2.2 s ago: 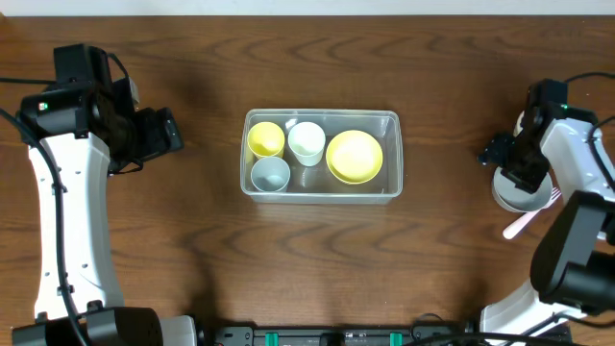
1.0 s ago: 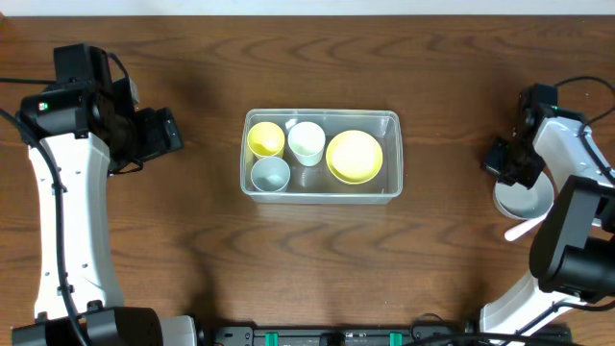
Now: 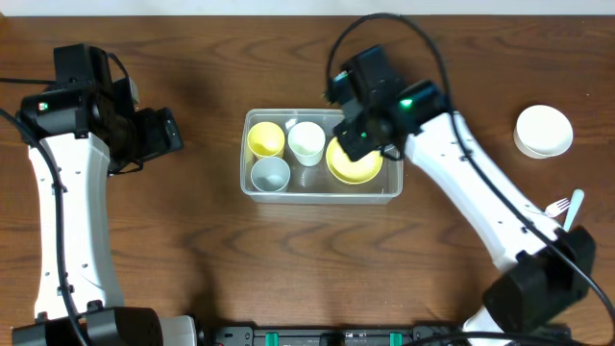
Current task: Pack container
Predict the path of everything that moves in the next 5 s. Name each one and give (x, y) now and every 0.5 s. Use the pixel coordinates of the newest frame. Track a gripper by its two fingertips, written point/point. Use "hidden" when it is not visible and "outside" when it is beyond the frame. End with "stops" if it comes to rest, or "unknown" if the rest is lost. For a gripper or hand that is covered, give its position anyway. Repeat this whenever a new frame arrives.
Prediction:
white bowl: (543, 132) (543, 132) (543, 132) (543, 132) (543, 132) (543, 132) (543, 134) (545, 141) (534, 131) (478, 95) (400, 117)
robot's right gripper: (350, 137)/(350, 137) (345, 145)/(345, 145) (335, 152)/(355, 138) (358, 129)/(390, 117) (526, 78)/(566, 90) (511, 117)/(545, 126) (511, 129)/(526, 133) (519, 131)/(519, 131) (510, 128)/(510, 128) (439, 91)/(439, 91) (372, 129)/(372, 129)

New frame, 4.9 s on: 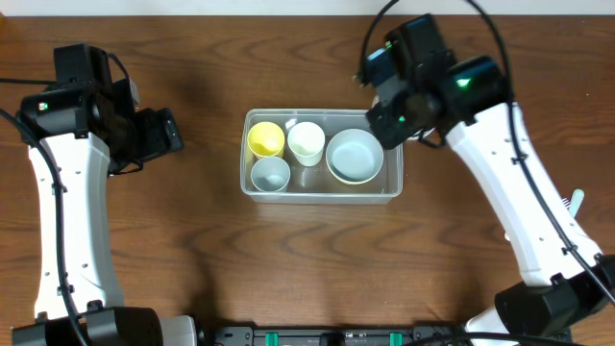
white bowl: (405, 113) (384, 131) (364, 148) (356, 155) stops
pale pink fork: (538, 219) (538, 219) (538, 219) (538, 219) (538, 219) (538, 219) (538, 218) (534, 213) (530, 209) (525, 203) (487, 152)
robot's right gripper: (381, 123)/(381, 123) (346, 152)/(346, 152) (335, 162)/(350, 149) (338, 144)/(360, 132) (533, 104)/(574, 136) (537, 177)/(566, 211) (519, 189)/(546, 219) (525, 194)/(540, 212) (530, 201)/(535, 207) (530, 202)/(533, 205) (510, 121)/(513, 123)

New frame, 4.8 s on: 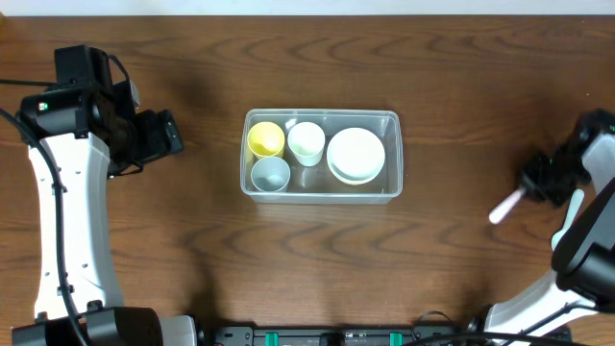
pale pink fork: (518, 195) (440, 86) (332, 154) (332, 175) (326, 186) stops
robot's right gripper: (517, 185)/(519, 187) (425, 82)/(428, 81) (327, 155)/(328, 152) (324, 174)/(325, 171) (322, 186)/(329, 163) (359, 122)/(389, 110) (567, 133)/(605, 156) (591, 180)/outside (547, 209)/(577, 232) (549, 209)/(570, 226) (556, 213)/(565, 220)

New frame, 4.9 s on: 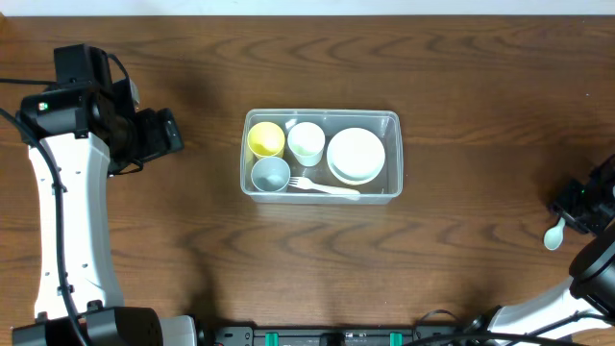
mint green spoon: (563, 219) (557, 213) (551, 207) (492, 138) (374, 122) (320, 164) (322, 174) (327, 192) stops
robot's left gripper: (129, 148)/(175, 135) (129, 148)/(175, 135) (128, 148)/(175, 135) (128, 148)/(175, 135) (129, 150)/(175, 137) (129, 150)/(175, 137) (129, 150)/(175, 137) (129, 150)/(175, 137) (129, 149)/(175, 136) (160, 119)/(208, 124) (155, 128)/(204, 133)
robot's right gripper: (554, 212)/(566, 221) (558, 214)/(563, 219) (550, 211)/(553, 214) (522, 96)/(526, 97) (349, 134)/(350, 130) (323, 175)/(324, 172) (323, 180)/(324, 173) (323, 181)/(325, 172) (341, 107)/(367, 91) (445, 74)/(495, 86) (461, 96)/(513, 111)

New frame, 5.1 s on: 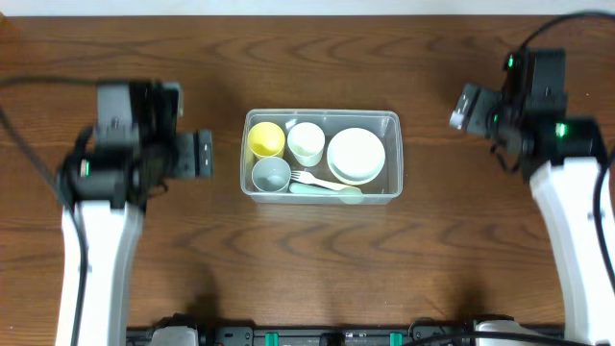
robot's left gripper: (152, 140)/(203, 146) (139, 202)/(194, 206) (138, 204)/(193, 208) (138, 204)/(193, 208) (138, 204)/(193, 208) (138, 205)/(193, 208) (138, 205)/(193, 208) (138, 205)/(193, 208) (143, 220)/(195, 222) (155, 201)/(203, 203) (146, 192)/(195, 191)
robot's right gripper: (462, 105)/(515, 121) (443, 190)/(492, 204) (442, 196)/(490, 210) (442, 198)/(491, 212) (457, 195)/(505, 207) (447, 192)/(499, 191) (439, 195)/(493, 189) stops

